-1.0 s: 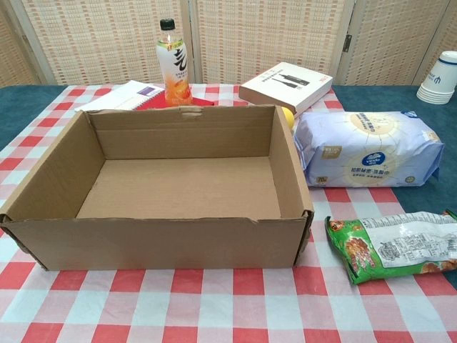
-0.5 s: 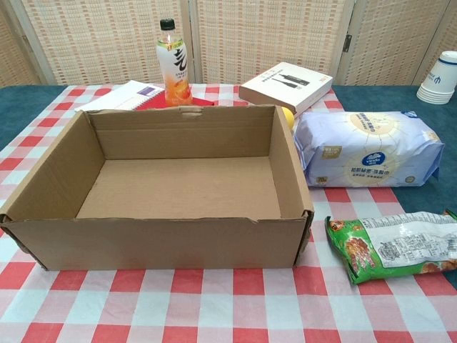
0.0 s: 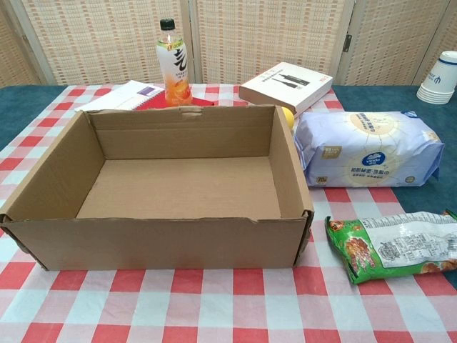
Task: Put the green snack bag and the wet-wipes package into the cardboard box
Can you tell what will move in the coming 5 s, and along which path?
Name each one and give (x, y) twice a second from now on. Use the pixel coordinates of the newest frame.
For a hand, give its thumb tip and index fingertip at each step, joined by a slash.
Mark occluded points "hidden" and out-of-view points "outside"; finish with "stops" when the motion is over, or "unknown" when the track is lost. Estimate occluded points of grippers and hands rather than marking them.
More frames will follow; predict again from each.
green snack bag: (399, 246) (399, 246) (399, 246) (399, 246) (401, 246) (418, 231) (397, 165) (324, 60) (216, 86) (184, 144) (204, 179)
five-fingered robot hand: outside outside (456, 264)/(414, 189) (439, 270)/(389, 199) (426, 272)/(389, 215) (426, 253)/(419, 217) (404, 191)/(402, 148) (323, 91)/(318, 33) (219, 113)/(217, 67) (198, 141)/(170, 92) (262, 112)/(212, 25)

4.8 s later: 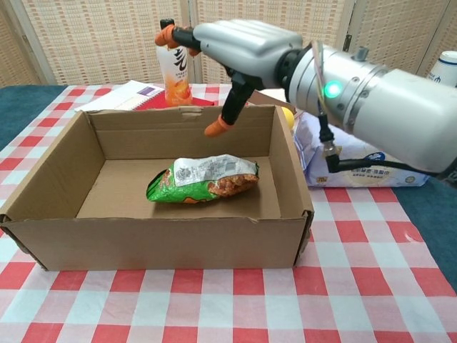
lavender wet-wipes package: (368, 149) (368, 149) (368, 149) (368, 149) (368, 149) (368, 150) (371, 151) (379, 90) (303, 46) (186, 72) (179, 149)
five-fingered robot hand: (206, 133)/(157, 42) (345, 81)/(294, 0) (395, 124)/(347, 52) (389, 143)/(343, 77) (384, 161)/(341, 100) (381, 175)/(341, 116) (372, 167)/(346, 117) (382, 110)/(356, 50) (309, 71)/(280, 7) (203, 101)/(161, 18) (197, 128)/(139, 39)

